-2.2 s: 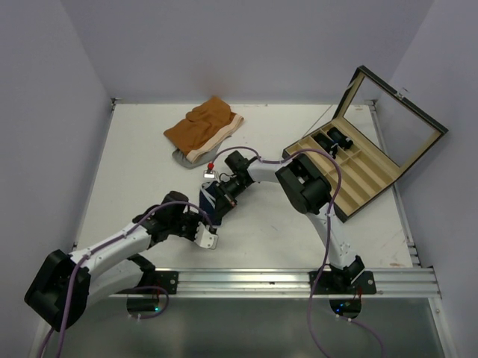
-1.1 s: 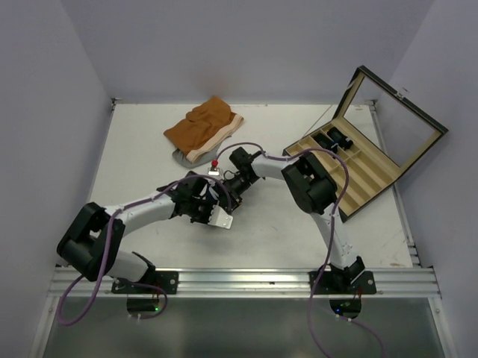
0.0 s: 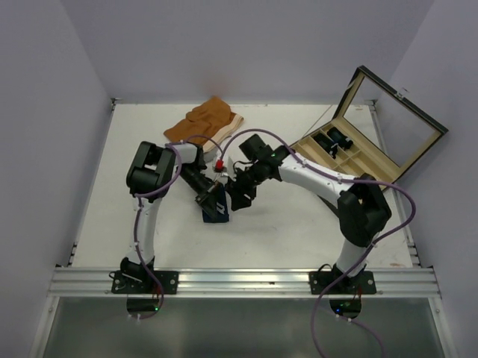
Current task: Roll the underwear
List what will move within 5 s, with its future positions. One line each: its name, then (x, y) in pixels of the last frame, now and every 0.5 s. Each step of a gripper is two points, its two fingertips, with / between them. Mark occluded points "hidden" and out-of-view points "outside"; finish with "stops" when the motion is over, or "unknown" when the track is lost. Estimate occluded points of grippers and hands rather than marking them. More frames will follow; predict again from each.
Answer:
navy underwear with white trim: (216, 204) (215, 205) (214, 208) (214, 210) (214, 208) (215, 207) (215, 207) (215, 206) (216, 206) (212, 211) (211, 213)
robot's left gripper: (216, 219)/(216, 219) (216, 219)/(217, 219) (216, 220)/(216, 220) (190, 167)/(193, 172) (198, 203)/(199, 214) (210, 215)/(208, 227) (214, 218)/(213, 223) (216, 222)/(216, 222) (218, 221)/(218, 221) (215, 220)/(215, 220) (214, 222)/(214, 222)
robot's right gripper: (233, 208)/(234, 198) (221, 224)/(219, 210) (221, 220)/(220, 220) (219, 224)/(219, 223) (219, 222)/(219, 221) (219, 222)/(219, 222) (219, 222)/(220, 222) (221, 214)/(228, 210) (249, 174)/(257, 170) (238, 187)/(240, 180) (227, 222)/(225, 209)

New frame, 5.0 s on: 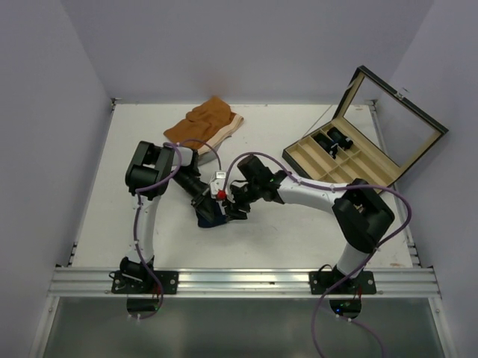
robot's left gripper: (213, 222)/(213, 222) (213, 223)/(213, 223) (212, 225)/(212, 225) (212, 225)/(212, 225) (211, 225)/(212, 225) (201, 199)/(202, 202) (180, 191)/(183, 201) (203, 216)/(202, 228) (202, 223)/(202, 224) (211, 217)/(211, 217) (215, 213)/(215, 213)
robot's right gripper: (225, 220)/(222, 206) (218, 226)/(215, 218) (218, 231)/(214, 220) (218, 230)/(215, 220) (216, 226)/(216, 224) (211, 229)/(211, 227) (209, 226)/(209, 225) (210, 226)/(210, 225) (210, 225)/(210, 224) (221, 205)/(226, 201) (249, 175)/(254, 170)

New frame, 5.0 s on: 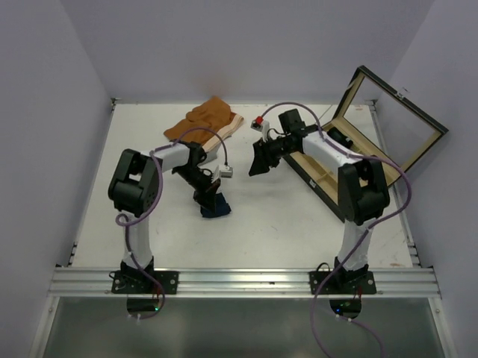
navy underwear with white trim: (215, 207) (213, 214) (211, 220) stops
robot's left gripper: (215, 213)/(215, 213) (213, 220)/(213, 220) (212, 223)/(212, 223) (211, 224)/(211, 224) (211, 224)/(211, 224) (210, 220)/(211, 221) (173, 168)/(177, 173) (185, 210)/(186, 219) (205, 222)/(203, 232) (206, 224)/(205, 231) (208, 225)/(207, 231)
robot's right gripper: (249, 174)/(254, 170) (230, 210)/(228, 199) (220, 224)/(216, 212) (218, 230)/(214, 219) (217, 228)/(214, 218) (216, 224)/(215, 222) (211, 229)/(210, 226) (214, 229)/(214, 229) (214, 229)/(214, 228) (214, 229)/(214, 228) (215, 225)/(218, 225)

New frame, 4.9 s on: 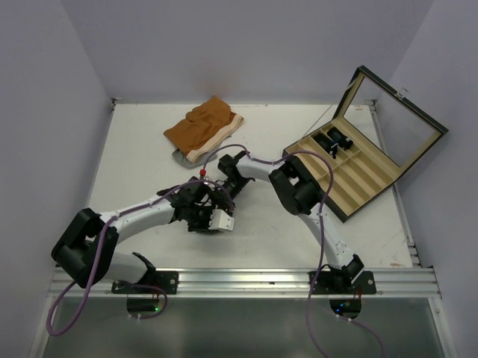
navy underwear with white trim: (211, 224) (212, 223) (213, 221) (213, 223) (212, 227) (212, 230) (211, 231) (210, 232) (217, 237) (235, 202) (292, 154)
robot's left gripper: (209, 224)/(207, 231) (209, 224)/(208, 230) (210, 221)/(210, 225) (211, 222)/(211, 224) (209, 228)/(210, 229) (209, 231)/(210, 231) (208, 232)/(209, 232) (206, 232)/(207, 232) (208, 202)/(210, 207) (189, 139)/(198, 158) (185, 103)/(202, 121)
robot's right gripper: (215, 227)/(217, 226) (221, 206)/(227, 206) (254, 185)/(259, 178) (236, 215)/(235, 202) (222, 228)/(218, 212) (218, 238)/(213, 223) (215, 236)/(211, 223) (212, 232)/(210, 226) (221, 236)/(219, 230) (239, 208)/(240, 202) (296, 158)/(300, 153)

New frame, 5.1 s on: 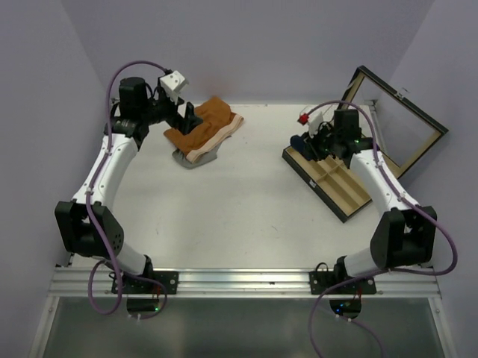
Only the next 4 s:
navy underwear with white trim: (302, 147) (336, 148) (357, 153) (362, 161) (365, 165) (367, 166) (367, 166) hidden (367, 166)
robot's left gripper: (185, 102)/(203, 119) (195, 111)/(213, 129) (194, 114)/(212, 131) (194, 116)/(212, 133) (195, 116)/(213, 133) (197, 116)/(215, 133) (197, 118)/(215, 135) (182, 135)/(199, 145) (178, 169)/(194, 179)
robot's right gripper: (305, 152)/(309, 147) (358, 148)/(363, 144) (364, 160)/(368, 155) (366, 166)/(370, 161) (366, 172)/(370, 168) (365, 173)/(371, 166) (366, 161)/(374, 152) (277, 162)/(287, 148) (253, 198)/(265, 183)

